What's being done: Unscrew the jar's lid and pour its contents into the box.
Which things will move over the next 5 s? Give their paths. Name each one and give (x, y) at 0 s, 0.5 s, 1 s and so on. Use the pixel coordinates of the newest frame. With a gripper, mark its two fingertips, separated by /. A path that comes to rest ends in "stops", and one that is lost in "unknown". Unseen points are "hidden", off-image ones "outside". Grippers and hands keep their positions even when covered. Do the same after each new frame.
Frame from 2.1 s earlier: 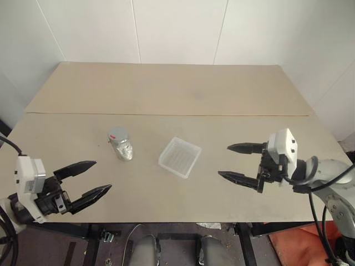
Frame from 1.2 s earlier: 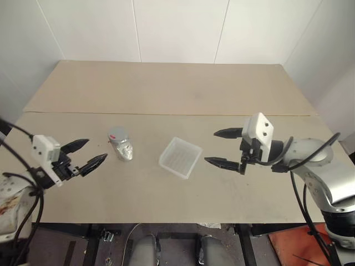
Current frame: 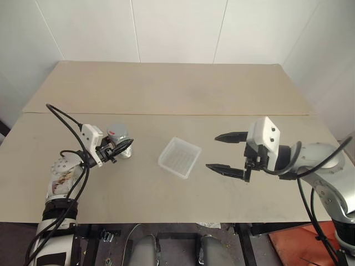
silver jar: (120, 143) (133, 134) (143, 130) (144, 131) (146, 137) (140, 134) (135, 132) (135, 134) (143, 132) (141, 132) (139, 131)
grey lid with red mark: (116, 131) (129, 119) (139, 113) (140, 114) (142, 119) (136, 116) (131, 114) (131, 117) (140, 114) (138, 114) (136, 114)
left gripper: (121, 133)/(134, 139) (144, 123)/(148, 137) (154, 120)/(155, 136) (156, 123)/(159, 138) (158, 129)/(160, 147) (151, 124)/(155, 138) (148, 122)/(151, 136) (148, 125)/(150, 140) (155, 122)/(158, 137) (153, 122)/(155, 137) (151, 122)/(154, 136)
right gripper: (215, 139)/(205, 165) (169, 107)/(158, 136) (142, 101)/(130, 124) (134, 105)/(131, 126) (135, 107)/(142, 134) (155, 95)/(148, 124) (152, 98)/(141, 123) (166, 88)/(151, 111) (139, 90)/(125, 119) (142, 93)/(129, 119) (143, 96)/(129, 121)

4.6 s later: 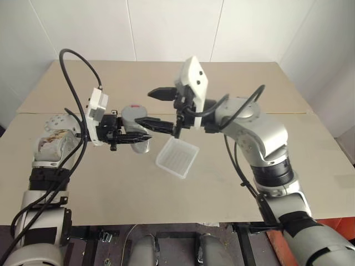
silver jar: (138, 132) (140, 131) (142, 131) (139, 132) (139, 133) (139, 133) (139, 133) (143, 125) (162, 110) (170, 104) (166, 104)
grey lid with red mark: (134, 114) (136, 114) (138, 113) (135, 114) (135, 115) (137, 110) (157, 101) (212, 134) hidden hidden hidden
left gripper: (149, 122)/(152, 136) (151, 122)/(154, 136) (154, 121)/(156, 136) (152, 122)/(153, 137) (152, 123)/(153, 139) (152, 124)/(153, 139) (153, 125)/(154, 140) (151, 116)/(158, 130) (167, 104)/(176, 109) (175, 101)/(183, 98) (168, 100)/(177, 95)
right gripper: (148, 95)/(134, 120) (141, 96)/(128, 122) (135, 97)/(121, 124) (149, 100)/(138, 127) (144, 98)/(132, 127) (136, 96)/(124, 120) (154, 93)/(142, 108) (212, 125)/(198, 137) (219, 145)/(210, 161) (214, 141)/(207, 159) (210, 137)/(203, 157)

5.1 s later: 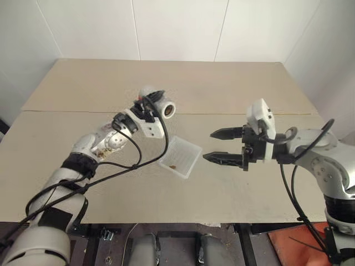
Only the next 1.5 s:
silver jar: (157, 103) (149, 117) (141, 131) (136, 140)
left gripper: (157, 98)/(165, 91) (139, 117)/(152, 119) (121, 137)/(138, 147) (103, 151)/(122, 169)
right gripper: (210, 135)/(202, 156) (210, 135)/(202, 155) (210, 134)/(202, 155) (217, 135)/(208, 156)

